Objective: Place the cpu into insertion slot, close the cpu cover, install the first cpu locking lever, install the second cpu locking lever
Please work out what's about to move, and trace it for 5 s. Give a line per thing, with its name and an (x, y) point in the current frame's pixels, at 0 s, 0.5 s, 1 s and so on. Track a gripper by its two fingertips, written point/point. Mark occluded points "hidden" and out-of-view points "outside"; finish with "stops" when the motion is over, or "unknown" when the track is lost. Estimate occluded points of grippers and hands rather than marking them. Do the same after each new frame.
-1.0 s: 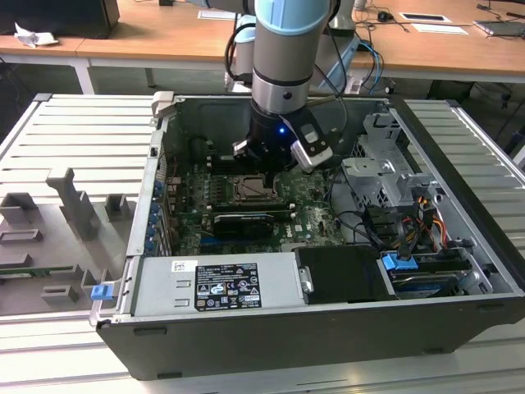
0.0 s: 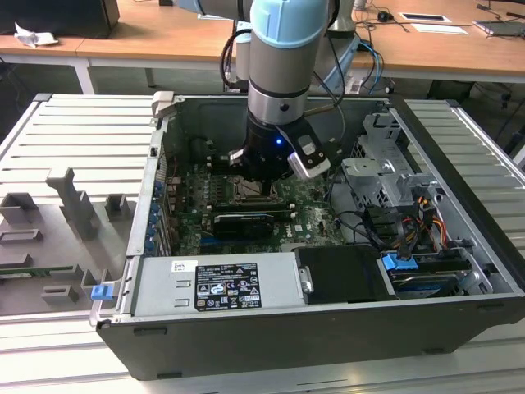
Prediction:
gripper: (265, 195)/(264, 195) (256, 194)/(256, 194) (253, 196)/(253, 196) (252, 199)/(252, 199) (242, 199)/(242, 199) (240, 199)/(239, 199) (239, 202)/(239, 202) stops

